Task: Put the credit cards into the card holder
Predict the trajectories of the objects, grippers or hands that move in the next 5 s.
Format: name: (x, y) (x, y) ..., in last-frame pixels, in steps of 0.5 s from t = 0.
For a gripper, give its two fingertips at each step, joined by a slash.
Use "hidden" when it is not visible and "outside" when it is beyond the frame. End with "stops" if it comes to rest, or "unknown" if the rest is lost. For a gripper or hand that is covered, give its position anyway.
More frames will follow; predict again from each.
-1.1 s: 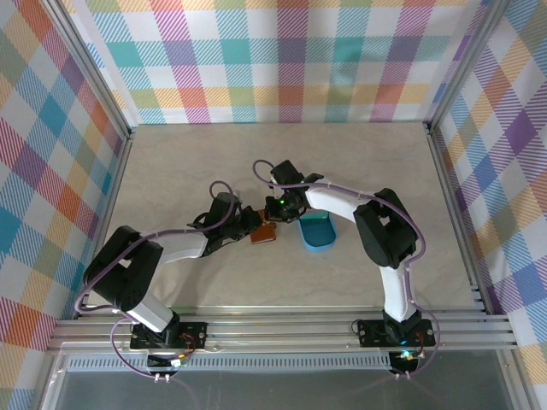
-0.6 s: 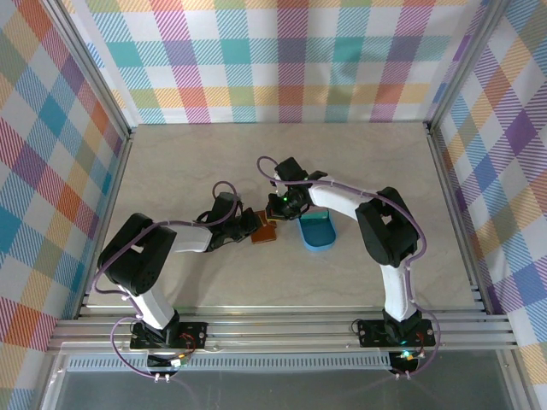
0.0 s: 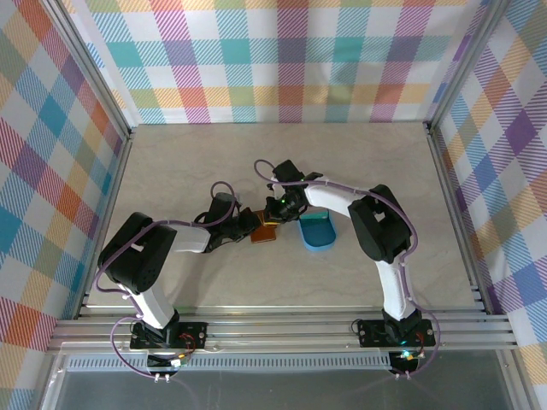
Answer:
robot's left gripper: (259, 222)/(259, 222) (259, 221)/(259, 221) (259, 221)/(259, 221) (259, 221)/(259, 221) (259, 221)/(259, 221) (259, 221)/(259, 221) (259, 221)/(259, 221) (256, 220)/(256, 219) (228, 192)/(237, 188) (172, 210)/(203, 206) (175, 208)/(204, 207)
robot's right gripper: (267, 222)/(267, 222) (265, 218)/(266, 218) (266, 220)/(267, 220) (265, 221)/(265, 221) (265, 222)/(265, 222) (265, 222)/(265, 222) (264, 223)/(265, 223) (262, 218)/(270, 219) (301, 169)/(316, 172) (361, 190)/(388, 191) (363, 195)/(389, 193)

